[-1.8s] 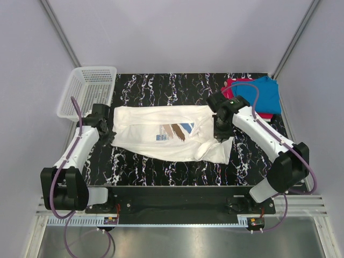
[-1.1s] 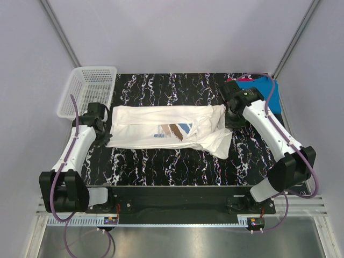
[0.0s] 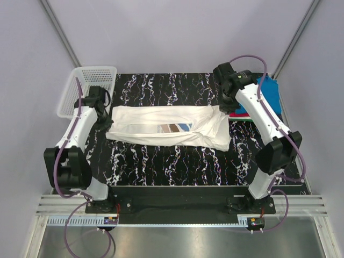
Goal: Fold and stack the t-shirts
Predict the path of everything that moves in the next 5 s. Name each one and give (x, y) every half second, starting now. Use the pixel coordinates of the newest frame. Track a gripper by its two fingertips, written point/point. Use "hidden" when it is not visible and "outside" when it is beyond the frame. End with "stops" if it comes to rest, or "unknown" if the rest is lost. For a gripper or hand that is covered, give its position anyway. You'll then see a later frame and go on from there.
robot's left gripper: (106, 131)/(106, 131) (108, 126)/(108, 126) (109, 123)/(109, 123) (111, 126)/(111, 126) (112, 122)/(112, 122) (114, 123)/(114, 123) (112, 124)/(112, 124) (112, 123)/(112, 123) (114, 120)/(114, 120) (112, 121)/(118, 120) (109, 119)/(116, 118)
robot's right gripper: (227, 113)/(227, 113) (225, 104)/(225, 104) (224, 102)/(224, 102) (225, 102)/(225, 102) (225, 102)/(225, 102) (225, 104)/(225, 104) (224, 103)/(224, 103) (223, 103)/(223, 103) (224, 103)/(224, 103) (222, 103)/(224, 103) (222, 93)/(226, 93)

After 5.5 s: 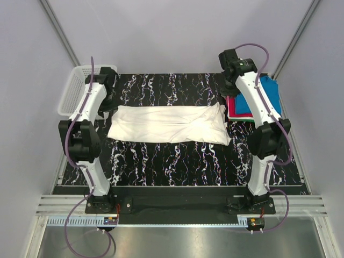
robot's left gripper: (104, 117)/(111, 115) (117, 125)/(124, 124) (124, 127)/(130, 126) (125, 131)/(127, 131) (126, 139)/(126, 139) (125, 139)/(125, 139) (126, 141)/(126, 141) (135, 146)/(135, 146) (146, 158)/(146, 158) (160, 165)/(160, 165) (161, 138)/(167, 139)
robot's right gripper: (226, 97)/(229, 97) (216, 124)/(219, 125) (212, 130)/(214, 130) (214, 129)/(214, 129) (212, 120)/(212, 120) (211, 120)/(211, 120) (210, 120)/(210, 120) (205, 114)/(205, 114) (202, 110)/(202, 110) (202, 108)/(202, 108) (204, 93)/(208, 94)

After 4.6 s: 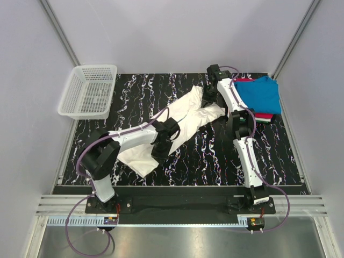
white t-shirt: (168, 131) (168, 131) (168, 131) (168, 131) (168, 131) (168, 130) (166, 131) (169, 135) (174, 136) (178, 136) (178, 136)
robot's left gripper: (162, 164)/(162, 164) (161, 127)/(168, 128) (145, 125)/(151, 125) (138, 137)/(144, 136) (137, 142)/(142, 142) (141, 145)/(141, 145) (144, 151)/(144, 151) (156, 162)/(156, 162) (170, 167)/(170, 167) (174, 166)/(177, 167) (164, 144)/(169, 145)
robot's right gripper: (202, 107)/(203, 107) (204, 82)/(209, 83) (197, 120)/(202, 121) (199, 119)/(204, 120) (204, 111)/(209, 112) (206, 118)/(206, 118) (201, 109)/(201, 109) (195, 106)/(195, 106) (192, 103)/(192, 103) (190, 100)/(192, 101) (200, 83)/(203, 84)

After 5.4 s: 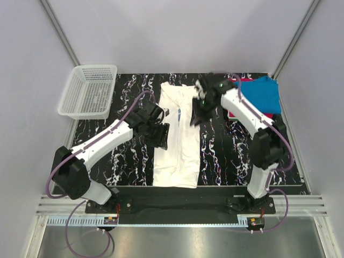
robot's left gripper: (159, 147)/(167, 148) (162, 161)/(170, 163) (165, 172)/(173, 175) (169, 174)/(176, 176) (174, 176)/(174, 176) (172, 178)/(172, 178) (165, 181)/(171, 182) (169, 157)/(177, 159) (177, 153)/(184, 155) (176, 152)/(183, 155) (178, 149)/(181, 150)
robot's right gripper: (191, 124)/(195, 125) (199, 152)/(203, 153) (200, 159)/(204, 161) (201, 161)/(205, 163) (201, 161)/(205, 163) (200, 159)/(204, 161) (200, 159)/(205, 161) (197, 167)/(202, 168) (191, 175)/(195, 176) (185, 180)/(190, 180) (186, 183)/(186, 183)

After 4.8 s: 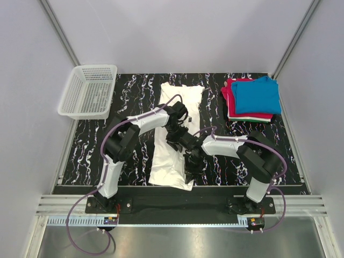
robot's left gripper: (178, 150)/(181, 151) (177, 150)/(180, 150) (175, 148)/(181, 150) (167, 144)/(173, 145) (157, 164)/(163, 165) (157, 172)/(163, 173) (158, 179)/(162, 180) (158, 180)/(161, 181) (157, 182)/(160, 183) (153, 183)/(158, 184) (159, 170)/(165, 171)
robot's right gripper: (186, 183)/(186, 183) (188, 183)/(188, 183) (192, 185)/(192, 185) (188, 155)/(189, 155) (184, 142)/(185, 142) (184, 141)/(186, 141) (185, 141)/(186, 141) (185, 141)/(185, 141) (184, 141)/(186, 141) (185, 139)/(187, 139) (186, 133)/(189, 133)

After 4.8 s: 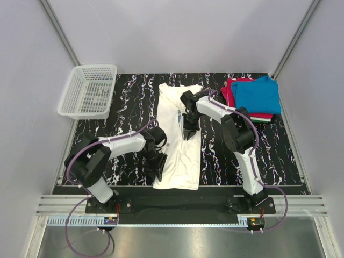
robot's left gripper: (155, 179)/(161, 180) (159, 141)/(165, 141) (162, 108)/(168, 106) (169, 110)/(174, 107) (171, 114)/(176, 112) (172, 115)/(177, 112) (172, 112)/(177, 109) (171, 110)/(177, 106) (171, 102)/(176, 98) (152, 153)/(159, 150) (146, 175)/(153, 171)
robot's right gripper: (185, 139)/(187, 139) (191, 100)/(197, 101) (198, 102)/(202, 104) (195, 100)/(199, 102) (194, 104)/(198, 106) (195, 105)/(199, 107) (196, 101)/(201, 103) (195, 98)/(201, 101) (199, 72)/(206, 75) (199, 149)/(206, 153) (200, 174)/(208, 177)

